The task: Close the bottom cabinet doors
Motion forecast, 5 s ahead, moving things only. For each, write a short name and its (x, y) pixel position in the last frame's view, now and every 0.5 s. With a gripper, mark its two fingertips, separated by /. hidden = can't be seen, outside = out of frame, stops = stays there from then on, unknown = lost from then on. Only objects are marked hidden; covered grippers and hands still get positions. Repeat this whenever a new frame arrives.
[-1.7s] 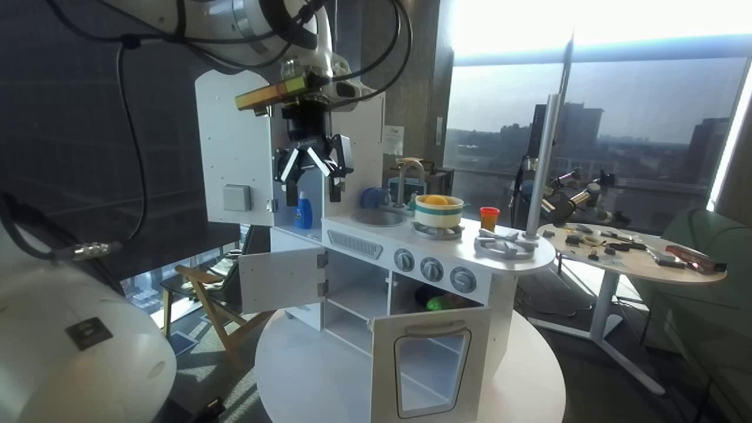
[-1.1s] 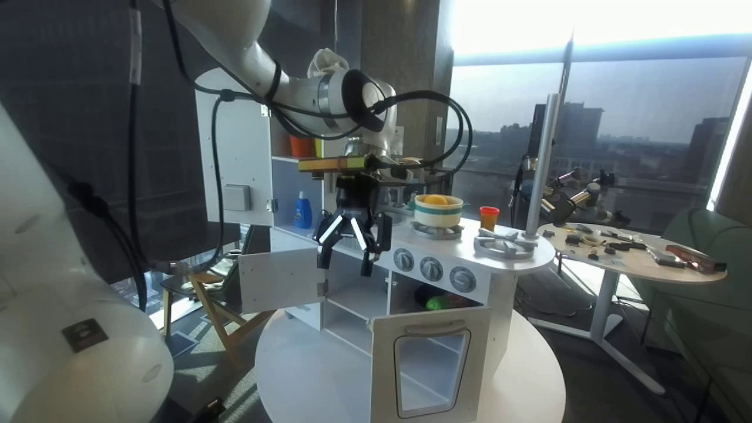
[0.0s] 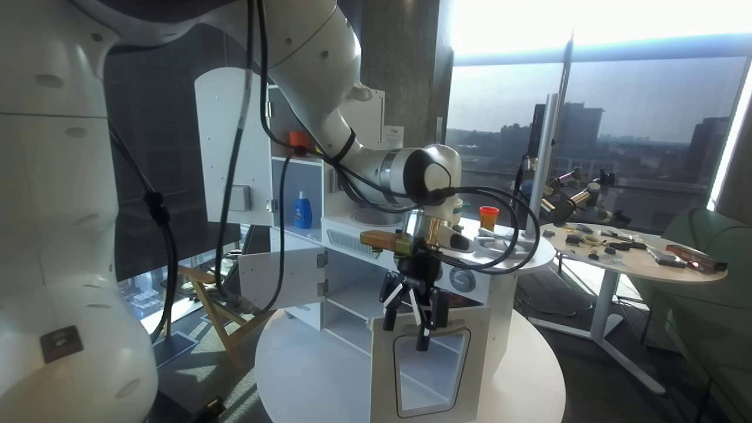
white oven door with window: (428, 371) (427, 366) (426, 360) (425, 354) (427, 348) (431, 340) stops
gripper: (423, 350)/(390, 333) (421, 342)/(396, 321) (401, 327)/(380, 306) (398, 317)/(377, 298) (407, 311)/(388, 293) (398, 301)/(377, 285) (348, 261)/(319, 250) (300, 232)/(267, 233) (290, 230)/(257, 234) (286, 231)/(250, 234) (280, 236)/(245, 237)

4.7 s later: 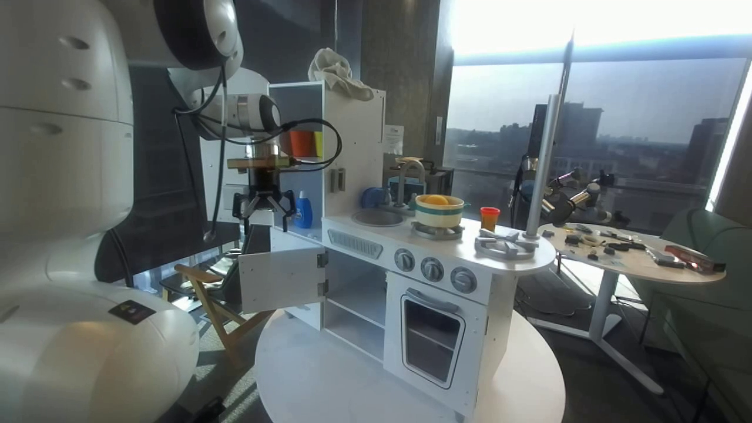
small white cabinet door: (282, 280) (282, 280) (282, 280) (282, 280) (283, 283) (294, 293) (313, 299) (325, 301) (333, 300) (339, 299) (343, 298)
gripper: (285, 232)/(250, 235) (269, 242)/(235, 243) (267, 242)/(235, 246) (272, 246)/(243, 250) (283, 255)/(253, 259) (291, 266)/(260, 271) (309, 280)/(279, 283) (322, 278)/(296, 279) (334, 286)/(315, 282) (337, 279)/(324, 269) (345, 277)/(335, 266)

